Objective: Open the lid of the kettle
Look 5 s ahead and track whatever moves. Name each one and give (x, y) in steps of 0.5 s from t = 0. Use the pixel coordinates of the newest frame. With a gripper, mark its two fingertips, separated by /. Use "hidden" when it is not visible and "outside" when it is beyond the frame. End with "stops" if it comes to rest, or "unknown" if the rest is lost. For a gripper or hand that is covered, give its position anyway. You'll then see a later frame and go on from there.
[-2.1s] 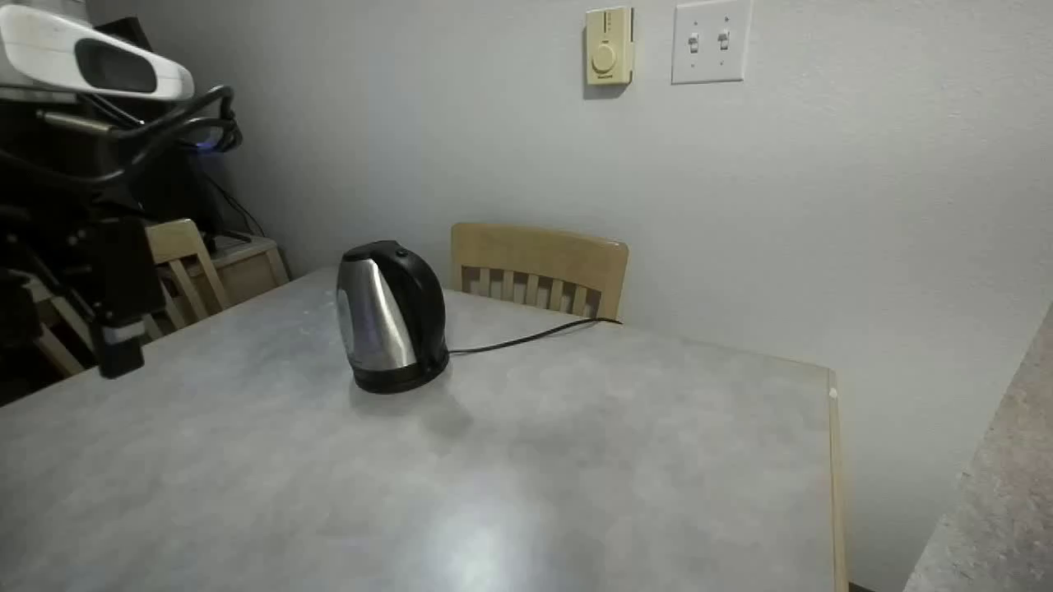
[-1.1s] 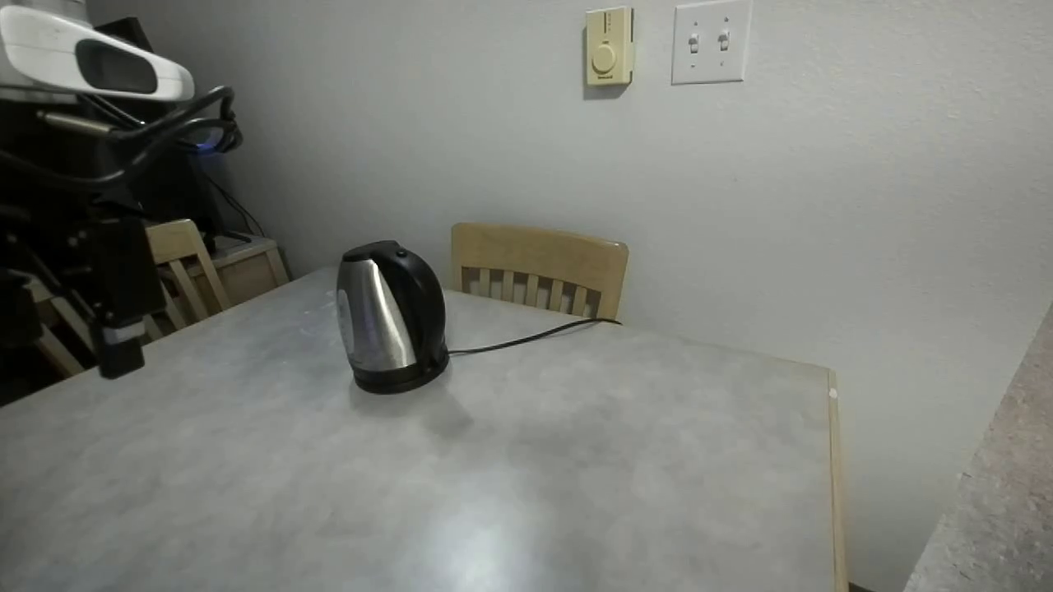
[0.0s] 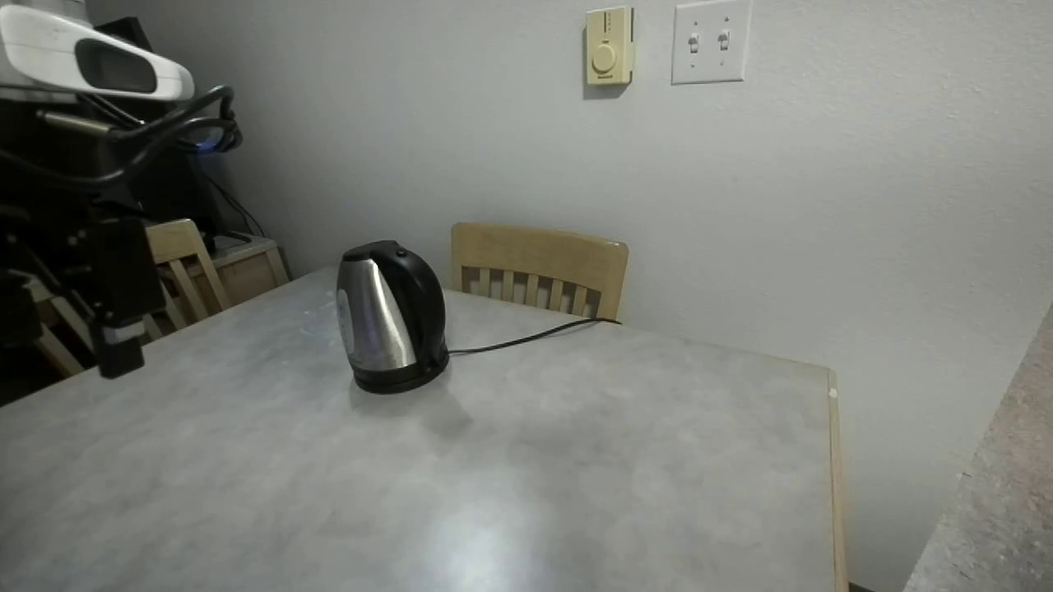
black two-finger gripper: (16, 344)/(122, 372) (16, 344)/(122, 372) (16, 344)/(122, 372) (22, 335)/(127, 362) (38, 311)/(141, 332) (76, 273)/(178, 287) (168, 228)/(253, 235) (259, 216)/(297, 217) (309, 211)/(318, 209) (311, 200)/(320, 199) (337, 183)/(344, 182)

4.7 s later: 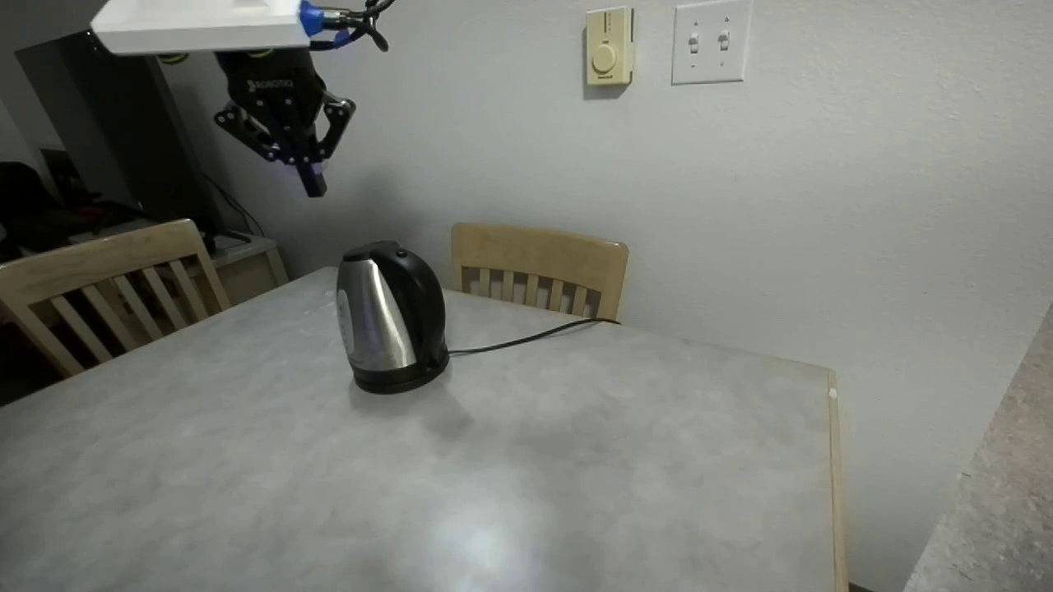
black kettle lid: (369, 250) (369, 250) (369, 250) (369, 250) (369, 250) (369, 250) (369, 250) (369, 250) (369, 250) (368, 245) (367, 225)
black two-finger gripper: (313, 196)/(321, 194) (350, 177)/(356, 176) (373, 200)/(379, 199) (395, 226)/(401, 226) (404, 240)/(411, 240) (399, 244)/(406, 244) (390, 249)/(397, 250) (382, 253)/(388, 254) (381, 242)/(390, 244) (390, 230)/(397, 231) (389, 248)/(396, 250)

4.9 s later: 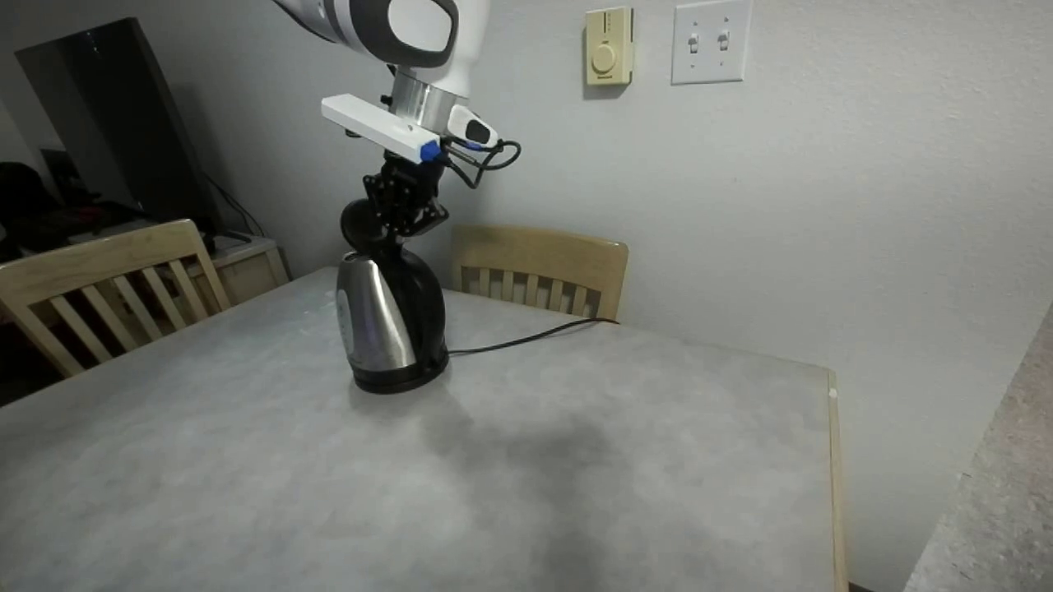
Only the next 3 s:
black two-finger gripper: (390, 252)/(397, 253) (383, 228)/(390, 229) (375, 201)/(383, 203) (365, 168)/(375, 170) (361, 165)/(380, 171) (353, 159)/(390, 171) (344, 148)/(405, 168)

